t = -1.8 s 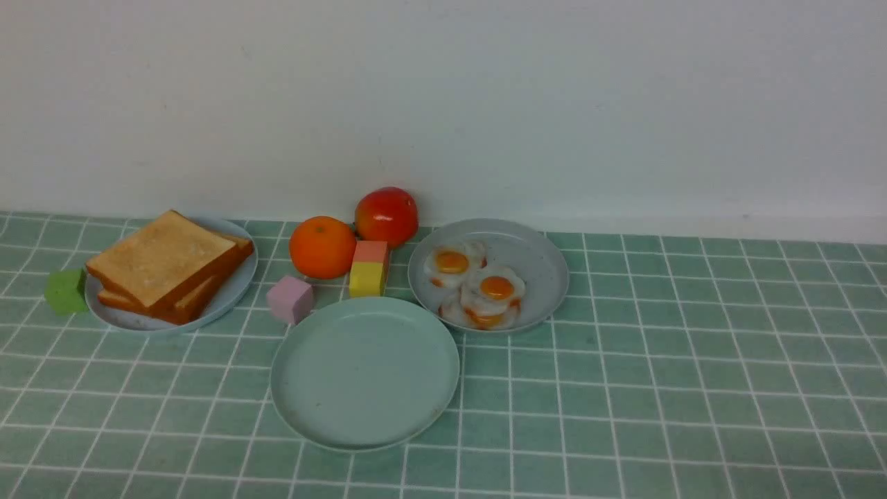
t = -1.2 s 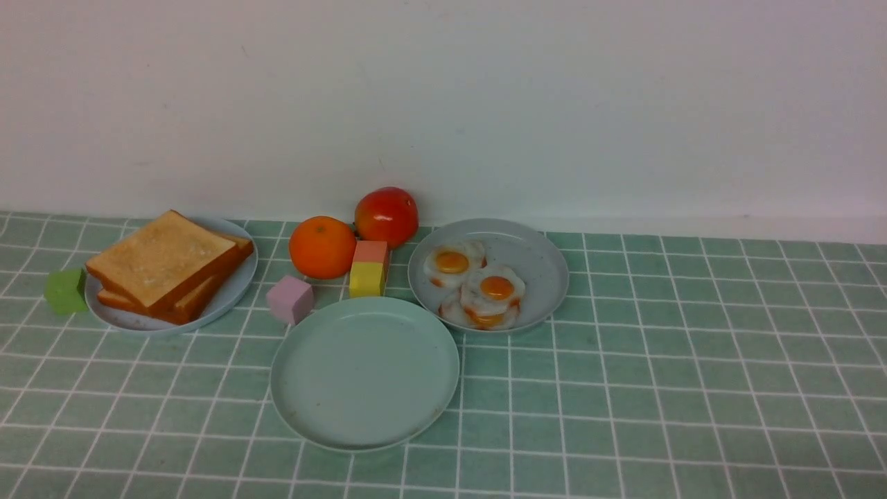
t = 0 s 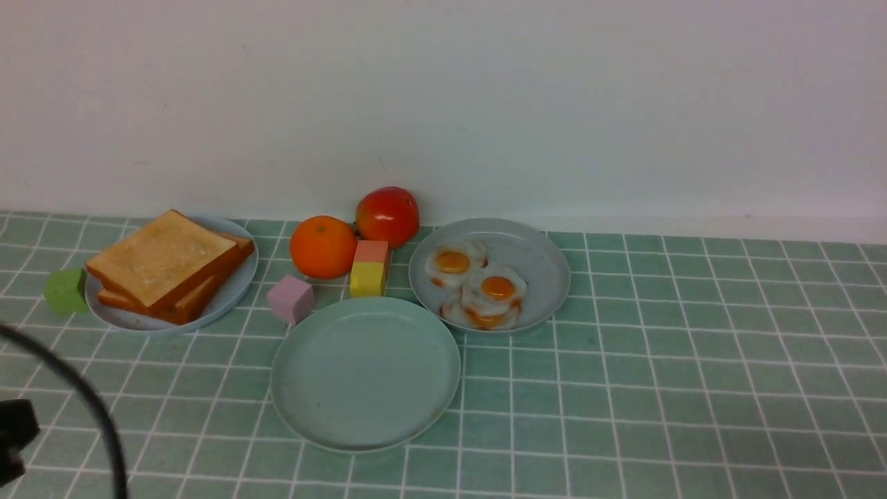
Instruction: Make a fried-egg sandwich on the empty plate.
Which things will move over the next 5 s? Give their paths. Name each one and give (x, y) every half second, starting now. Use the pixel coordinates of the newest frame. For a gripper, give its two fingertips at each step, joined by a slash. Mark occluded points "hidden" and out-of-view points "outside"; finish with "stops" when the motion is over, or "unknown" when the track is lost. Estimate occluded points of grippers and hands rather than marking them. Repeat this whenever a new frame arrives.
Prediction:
toast slice: (162, 259) (162, 259) (162, 259) (162, 259) (159, 258) (274, 309) (332, 346) (368, 376) stops
robot's left gripper: outside/(22, 419) (127, 310)/(149, 312) (148, 259)/(181, 272) (159, 271)/(187, 291) (171, 282)/(178, 287) (268, 285)/(275, 290) (377, 383)/(382, 390) (367, 315)/(415, 364) (152, 317)/(152, 317) (57, 403)/(57, 403) (58, 404)/(58, 404)
robot's right gripper: outside outside outside outside outside outside outside (815, 331)/(863, 309) (587, 294)/(620, 286) (513, 280)/(536, 288) (500, 270)/(522, 281)

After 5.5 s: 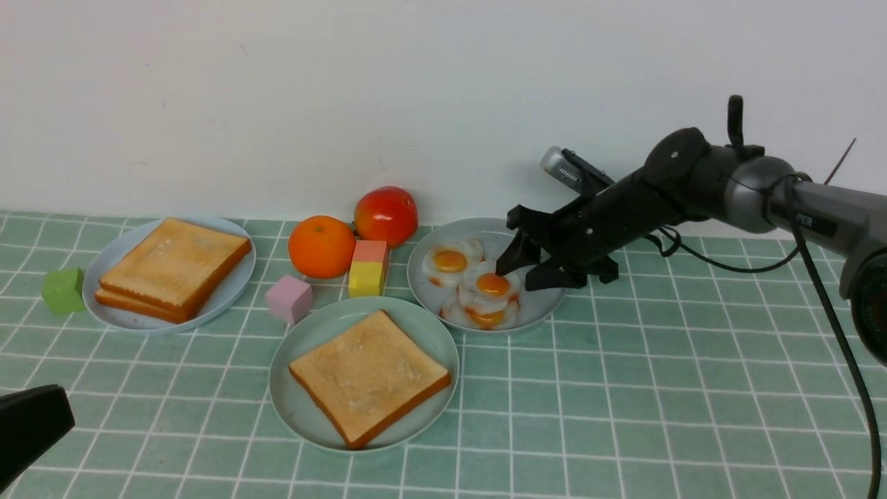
fried egg: (489, 287) (486, 286) (459, 289) (431, 293) (394, 332) (362, 370) stops
toast slice: (175, 266) (175, 266) (175, 266) (175, 266) (175, 266) (175, 266) (175, 266) (175, 266) (175, 266) (175, 266) (179, 221)
robot's left gripper: (59, 405)/(59, 405) (60, 405)/(60, 405) (50, 410)/(50, 410) (26, 402)/(26, 402) (31, 387)/(32, 387) (31, 386)/(33, 387) (174, 425)/(176, 426) (253, 314)/(253, 314) (177, 254)/(197, 260) (188, 269)/(219, 288) (187, 241)/(193, 244)
robot's right gripper: (498, 270)/(526, 284) (494, 268)/(516, 280) (503, 263)/(507, 265) (483, 223)/(488, 224) (397, 330)/(402, 331) (378, 342)/(401, 350) (553, 302)/(571, 296) (758, 278)/(767, 273) (807, 305)/(819, 298) (799, 342)/(811, 334) (794, 352)/(807, 343)

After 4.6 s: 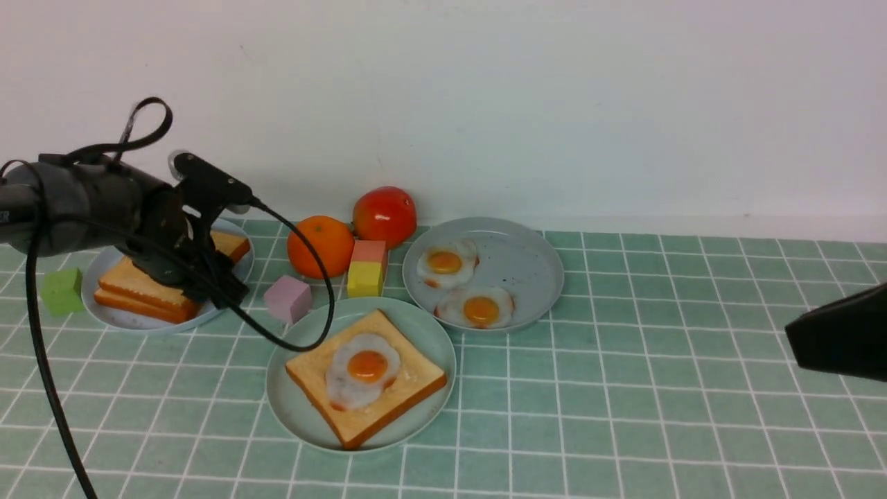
toast slice: (175, 266) (180, 210) (344, 328) (352, 349) (359, 363) stops
robot's left gripper: (190, 270)/(217, 286) (186, 217)/(193, 220) (362, 330)/(367, 337) (372, 353)/(377, 360) (369, 352)/(393, 383) (351, 277)/(367, 286) (180, 423)/(180, 423) outside outside stops
robot's right gripper: (796, 343)/(808, 335) (794, 352)/(807, 343) (803, 367)/(817, 357) outside outside outside outside outside outside outside outside

